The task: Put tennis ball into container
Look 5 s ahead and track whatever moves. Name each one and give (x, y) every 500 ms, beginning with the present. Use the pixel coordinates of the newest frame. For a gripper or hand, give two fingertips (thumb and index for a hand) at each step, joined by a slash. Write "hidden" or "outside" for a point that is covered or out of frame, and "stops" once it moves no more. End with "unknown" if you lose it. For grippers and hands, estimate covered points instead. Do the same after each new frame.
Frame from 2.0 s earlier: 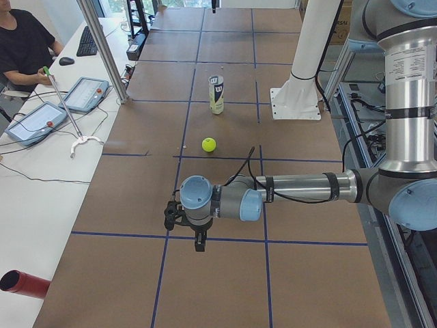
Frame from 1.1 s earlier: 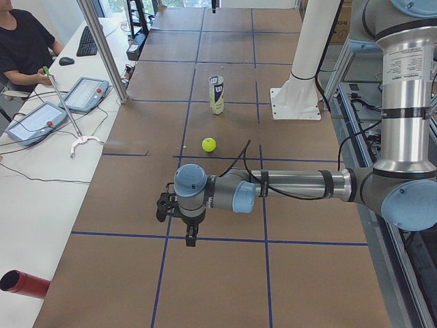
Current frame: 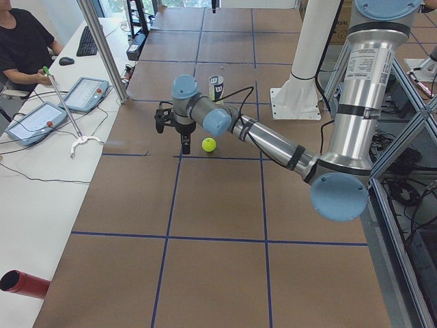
yellow tennis ball: (209, 145) (209, 145) (209, 145) (209, 145) (209, 145) (209, 145) (209, 143) (211, 119) (212, 95) (213, 81) (212, 74)
left gripper: (186, 154)/(186, 148) (192, 150)/(192, 145) (197, 146)/(198, 142) (202, 144)/(204, 139) (204, 148)/(205, 142) (205, 152)/(207, 145) (208, 150)/(208, 142) (210, 125)/(211, 118) (213, 100)/(213, 94) (213, 85)/(213, 78) (213, 78)/(212, 72)
hand on the left: (46, 71)/(53, 77) (46, 71)/(53, 77) (46, 71)/(53, 77) (44, 70)/(52, 76) (36, 65)/(45, 72) (36, 59)/(46, 68) (70, 56)/(76, 61) (70, 56)/(77, 60) (70, 55)/(77, 60) (74, 49)/(81, 53) (80, 38)/(87, 40)

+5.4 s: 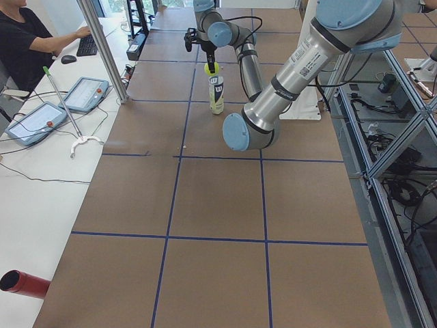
yellow tennis ball: (212, 69) (214, 74) (215, 80) (216, 81) (216, 81) hidden (216, 81) stops
left gripper: (212, 73)/(212, 67) (214, 75)/(213, 69) (215, 76)/(214, 71) (213, 79)/(213, 74) (210, 84)/(210, 80) (188, 124)/(185, 120) (179, 189)/(180, 183) (181, 218)/(183, 211) (187, 237)/(188, 230) (191, 247)/(192, 240) (193, 250)/(194, 242)
hand on the left: (85, 29)/(92, 31) (77, 40)/(83, 40) (70, 51)/(75, 48) (69, 55)/(75, 55) (70, 56)/(77, 60) stops

